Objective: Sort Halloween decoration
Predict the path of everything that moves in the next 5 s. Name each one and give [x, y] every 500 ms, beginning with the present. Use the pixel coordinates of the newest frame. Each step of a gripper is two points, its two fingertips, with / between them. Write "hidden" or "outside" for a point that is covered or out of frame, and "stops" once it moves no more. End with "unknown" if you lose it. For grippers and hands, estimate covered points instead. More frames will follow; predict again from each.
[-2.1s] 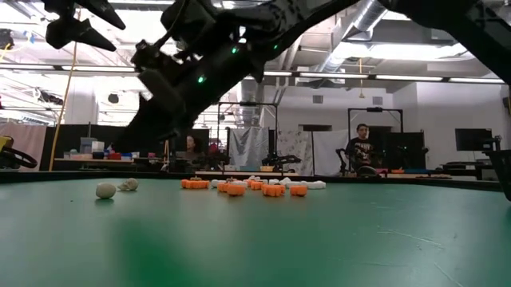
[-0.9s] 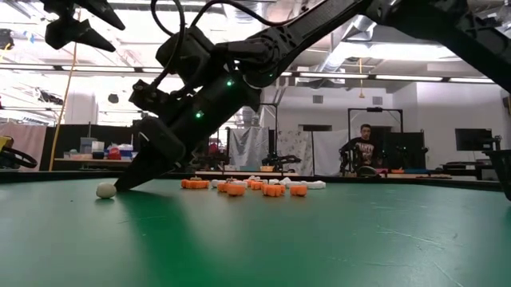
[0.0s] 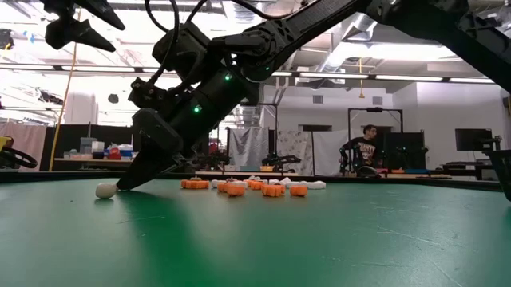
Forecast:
small gray skull: hidden [138, 157] [226, 95] hidden hidden hidden hidden hidden hidden hidden hidden
robot's left gripper: [115, 48]/[122, 28] [115, 48]/[122, 28] [116, 47]/[122, 28] [116, 47]/[123, 27] [115, 48]/[123, 27] [118, 53]/[128, 33] [120, 55]/[129, 37] [120, 55]/[129, 37] [120, 55]/[127, 36] [120, 55]/[127, 36] [115, 46]/[119, 25]
robot's right gripper: [126, 184]/[127, 184] [139, 152]/[140, 153] [235, 86]/[234, 87] [377, 38]/[376, 41] outside outside outside outside outside [341, 59]/[344, 79] [206, 109]/[218, 113]

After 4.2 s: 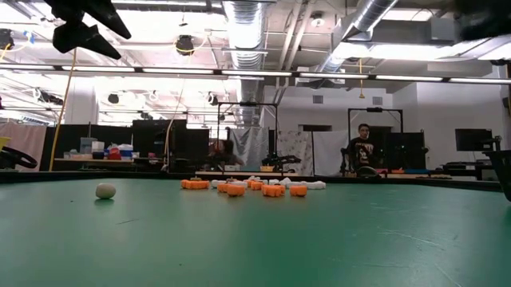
small gray skull: [105, 191] [105, 191] [105, 191] [105, 191] [156, 189] [161, 189] stops
robot's left gripper: [120, 55]/[127, 36] [119, 53]/[124, 33] [111, 42]/[115, 18] [107, 41]/[109, 16] [103, 44]/[104, 19] [105, 43]/[106, 19] [105, 46]/[106, 23] [106, 46]/[108, 24] [106, 47]/[110, 25] [106, 49]/[113, 28] [106, 50]/[114, 30]
robot's right gripper: outside/[477, 22] [267, 88]/[274, 102] [155, 123]/[171, 127] [81, 148]/[107, 151] [105, 182]/[129, 182] [122, 96]/[142, 99] [115, 124]/[131, 124] [180, 56]/[187, 60] [219, 94]/[224, 98] [175, 126]/[185, 131] [149, 143]/[170, 150]

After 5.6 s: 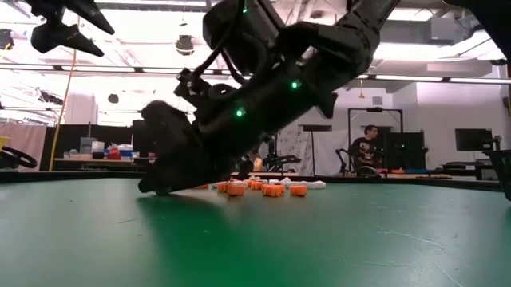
robot's right gripper: [143, 190]/[166, 192] [164, 202]/[174, 202] [150, 139]/[153, 140] [269, 31]/[270, 34] outside outside outside outside outside outside/[415, 3] [319, 86]/[331, 91]

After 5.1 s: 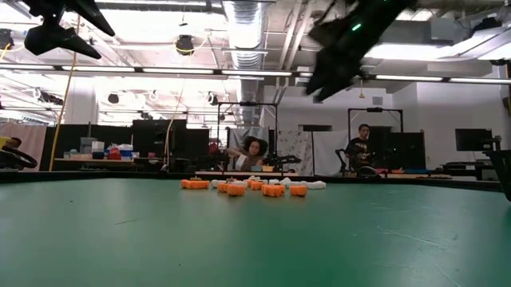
small orange pumpkin: [255, 180] [255, 180] [255, 180] [255, 180] [255, 180] [255, 180] [255, 180] [255, 180] [255, 180] [268, 167] [283, 151]
robot's right gripper: [297, 97]/[308, 103] [257, 145]/[269, 151] [241, 165]/[254, 166] [249, 177]/[262, 176] [253, 190]/[263, 190] [255, 186]/[257, 186] [243, 156]/[254, 158] [242, 168]/[260, 170] [247, 184]/[264, 184] [259, 188]/[265, 187] [259, 179]/[263, 179]

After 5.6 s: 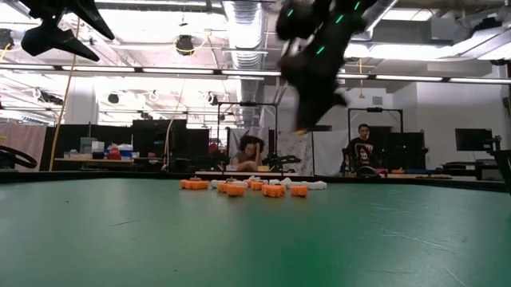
robot's right gripper: [303, 126]/[306, 128] [495, 40]/[496, 44] outside outside outside outside [326, 65]/[333, 80] [285, 137]/[292, 140] [227, 142]/[236, 144] [224, 161]/[236, 161] [228, 172]/[242, 174]

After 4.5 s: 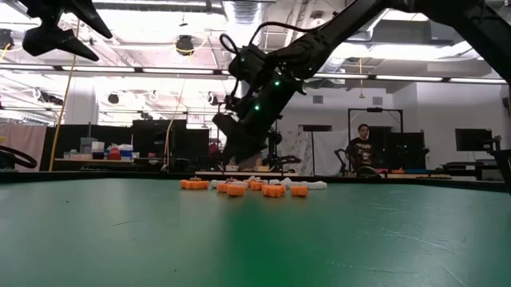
robot's left gripper: [99, 57]/[109, 36] [99, 57]/[110, 36] [99, 57]/[110, 36] [99, 57]/[110, 36] [99, 57]/[110, 37] [97, 60]/[108, 40] [96, 61]/[107, 42] [94, 63]/[106, 44] stops
robot's right gripper: [224, 161]/[236, 161] [228, 172]/[242, 174] [231, 188]/[242, 188] [238, 185]/[239, 185] [227, 155]/[235, 157] [225, 167]/[240, 170] [221, 178]/[234, 181] [229, 184]/[234, 185] [231, 142]/[237, 146] [230, 167]/[244, 170] [231, 182]/[245, 183]

